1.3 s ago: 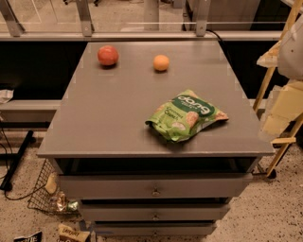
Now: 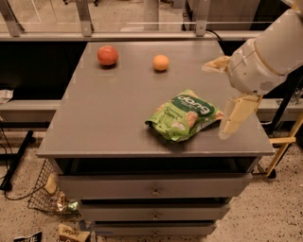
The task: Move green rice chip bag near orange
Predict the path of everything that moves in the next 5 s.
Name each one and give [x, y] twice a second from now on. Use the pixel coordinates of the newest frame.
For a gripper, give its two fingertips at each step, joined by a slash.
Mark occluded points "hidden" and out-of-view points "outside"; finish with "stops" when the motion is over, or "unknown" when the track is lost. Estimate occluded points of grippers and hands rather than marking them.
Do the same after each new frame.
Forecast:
green rice chip bag: [186, 116] [186, 116] [186, 116] [186, 116] [186, 116] [185, 115] [185, 113] [196, 101] [204, 89] [210, 78] [212, 70]
robot gripper: [203, 68]/[223, 137] [194, 71]/[218, 137] [178, 76]/[208, 138] [178, 81]/[208, 140] [181, 92]/[203, 135] [186, 101]/[196, 129] [189, 98]/[196, 115] [203, 82]/[206, 97] [211, 70]/[213, 85] [217, 61]/[218, 75] [218, 53]/[219, 67]

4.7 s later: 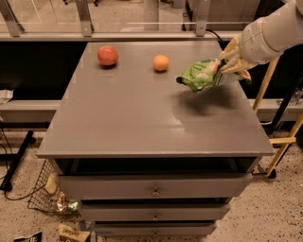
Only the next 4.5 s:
green rice chip bag: [212, 75] [209, 69] [202, 68] [197, 68] [194, 68] [192, 67] [190, 67] [189, 67] stops
robot gripper: [219, 58]/[220, 71] [216, 53]/[217, 66] [209, 52]/[210, 64] [203, 53]/[205, 65] [200, 54]/[202, 65] [198, 54]/[200, 65] [195, 55]/[198, 65] [195, 45]/[202, 77] [194, 35]/[206, 89] [202, 32]/[214, 87]

